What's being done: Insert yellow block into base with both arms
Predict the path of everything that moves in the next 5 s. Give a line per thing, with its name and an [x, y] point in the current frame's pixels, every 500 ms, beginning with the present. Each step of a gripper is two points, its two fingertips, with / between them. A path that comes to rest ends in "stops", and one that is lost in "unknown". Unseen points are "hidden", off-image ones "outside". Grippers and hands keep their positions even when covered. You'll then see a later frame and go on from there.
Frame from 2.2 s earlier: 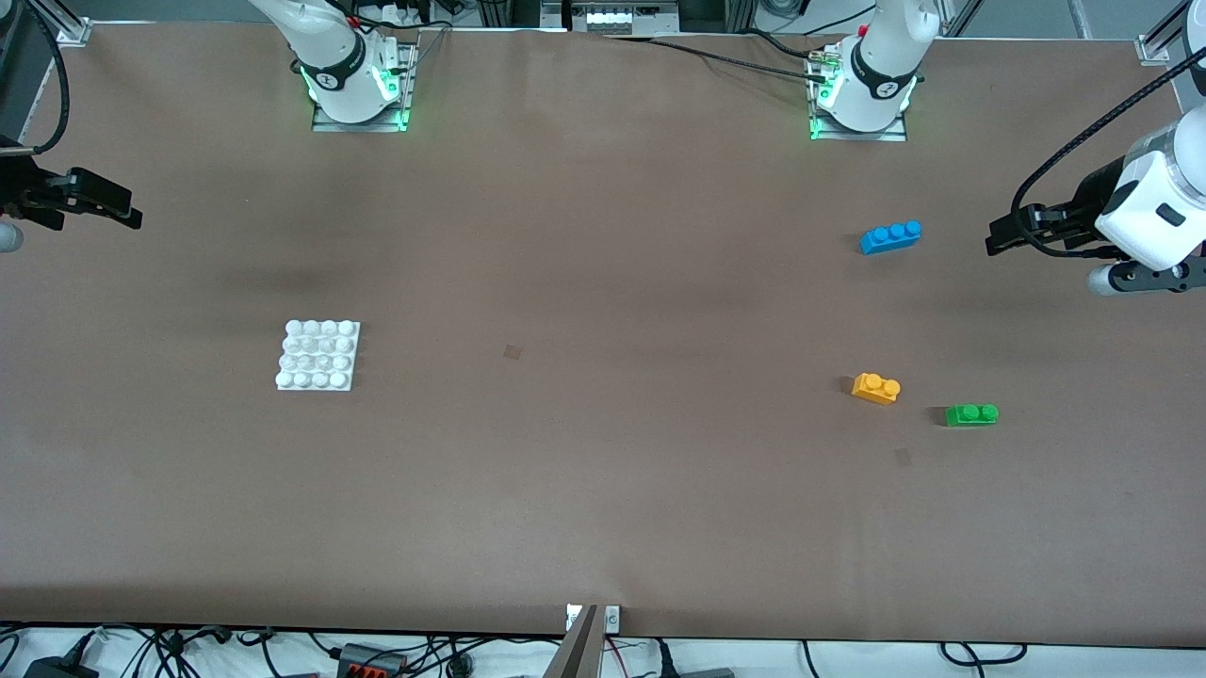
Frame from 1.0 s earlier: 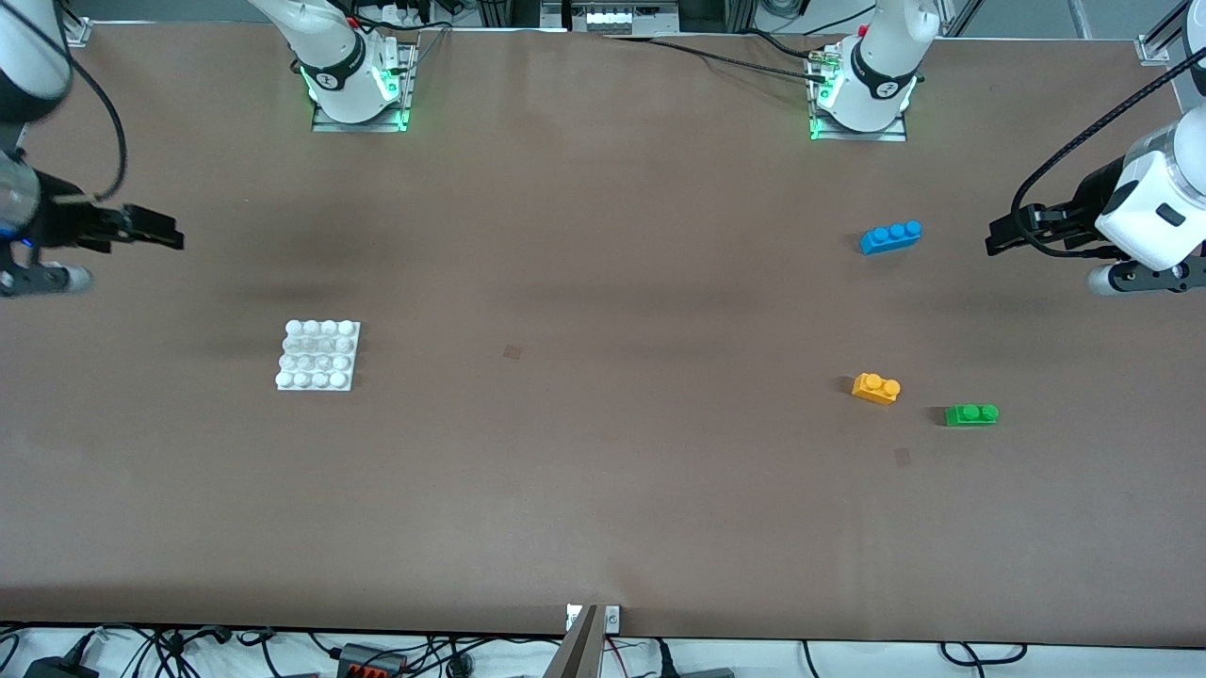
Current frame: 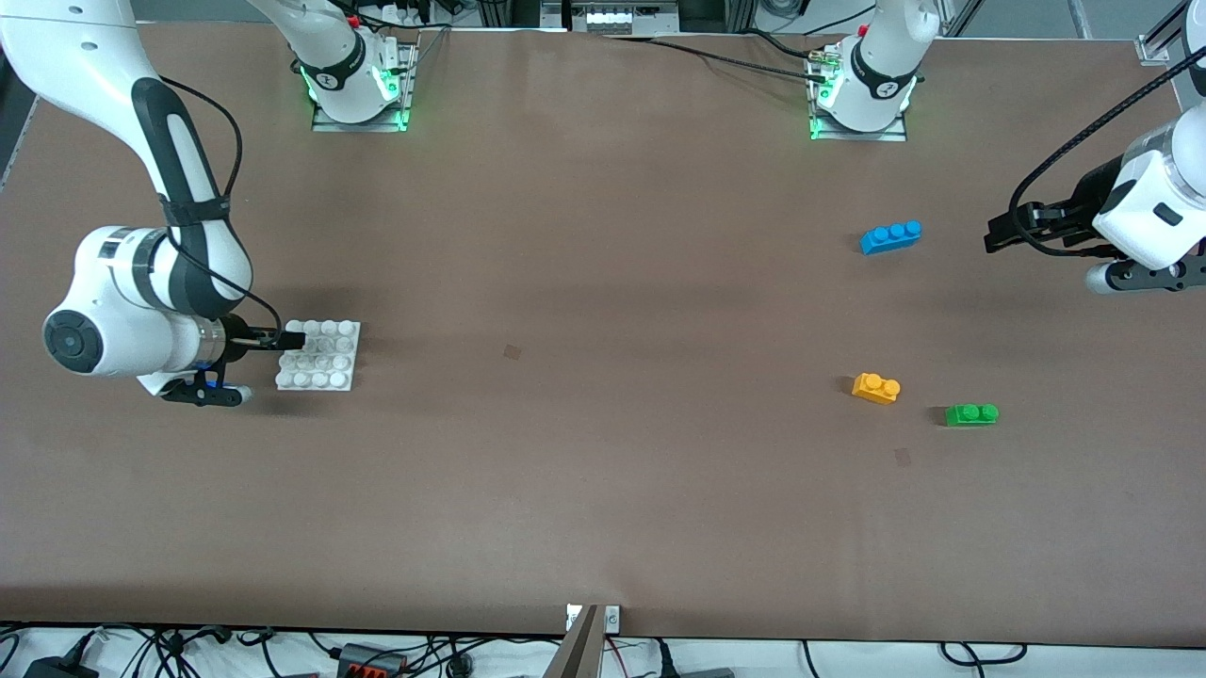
white studded base plate: [319, 356] [331, 356] [343, 356] [387, 355] [484, 353] [560, 348] [604, 339] [616, 333] stops
robot's left gripper: [987, 246]/[1059, 241] [945, 259]/[1014, 257] [884, 336]/[942, 334] [859, 358]/[911, 360] [858, 367]/[909, 380] [863, 373]/[913, 387] [859, 374]/[908, 388] [855, 376]/[903, 390] [852, 377]/[900, 392] stops
robot's right gripper: [249, 334]/[298, 338] [273, 338]/[316, 343] [284, 343]/[317, 346] [355, 344]/[388, 345] [446, 345]/[479, 347] [526, 344]/[561, 345] [570, 328]/[605, 327] [577, 322]/[616, 321] [450, 324]/[507, 324] [246, 305]/[312, 301] [124, 269]/[194, 265]

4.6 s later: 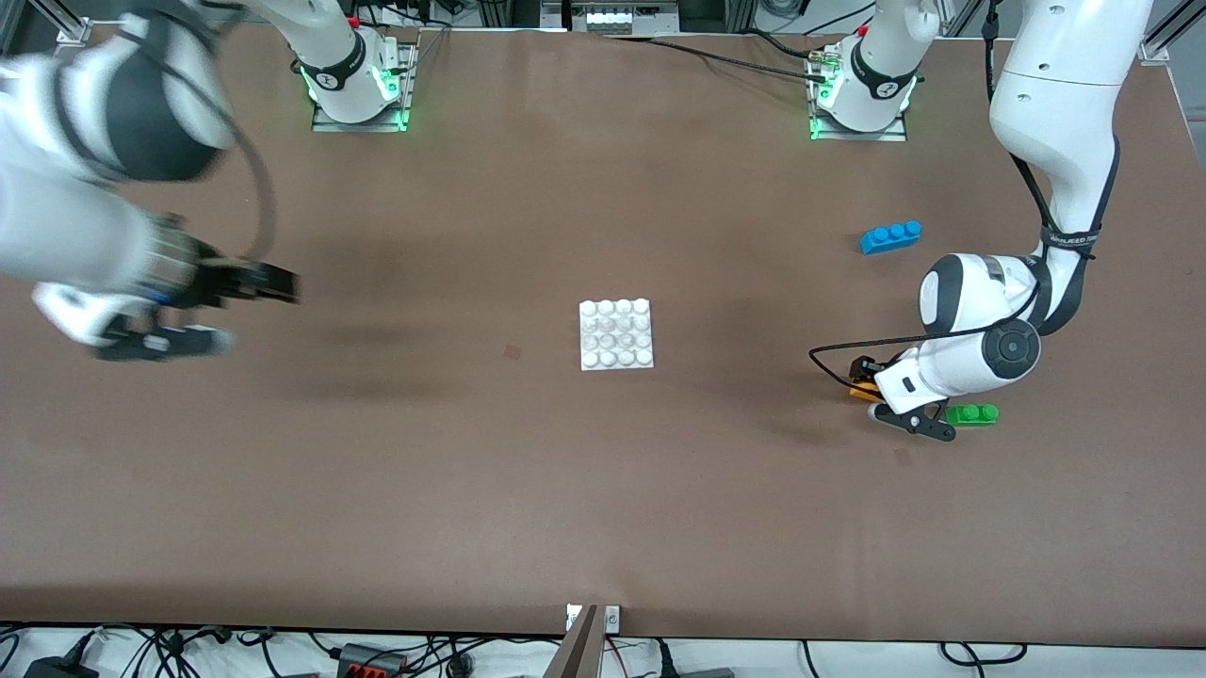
yellow block: [872, 388] [871, 387] [835, 354] [766, 337] hidden hidden hidden hidden hidden hidden hidden
robot's left gripper: [855, 379]/[892, 391] [857, 379]/[890, 390] [829, 342]/[864, 357] [746, 321]/[784, 331] [664, 324]/[700, 330] [617, 317]/[653, 321] [589, 323]/[624, 327] [593, 324]/[628, 327] [601, 312]/[636, 316] stops
robot's right gripper: [219, 299]/[286, 294] [124, 269]/[195, 265] [94, 272]/[167, 270] [44, 240]/[116, 238] [39, 231]/[114, 229] [46, 228]/[121, 225] stops

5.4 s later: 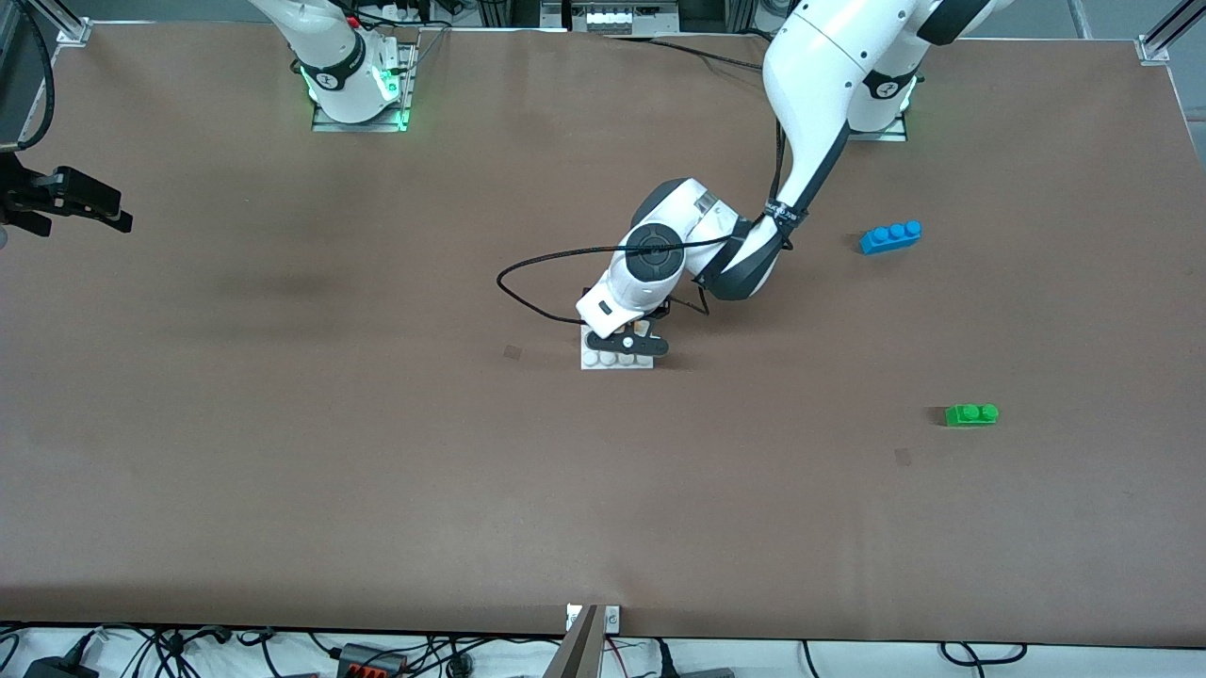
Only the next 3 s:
robot's left gripper: [600, 312]/[634, 315] [600, 313]/[635, 317] [600, 315]/[649, 319] [671, 326]/[728, 327] [793, 344]/[850, 337] [937, 312]/[1000, 307] [980, 255]/[1055, 251]
robot's right gripper: [51, 229]/[126, 226] [51, 229]/[126, 226] [51, 229]/[126, 226] [51, 229]/[126, 226] [56, 231]/[131, 227] [57, 245]/[132, 244] [62, 247]/[137, 248]

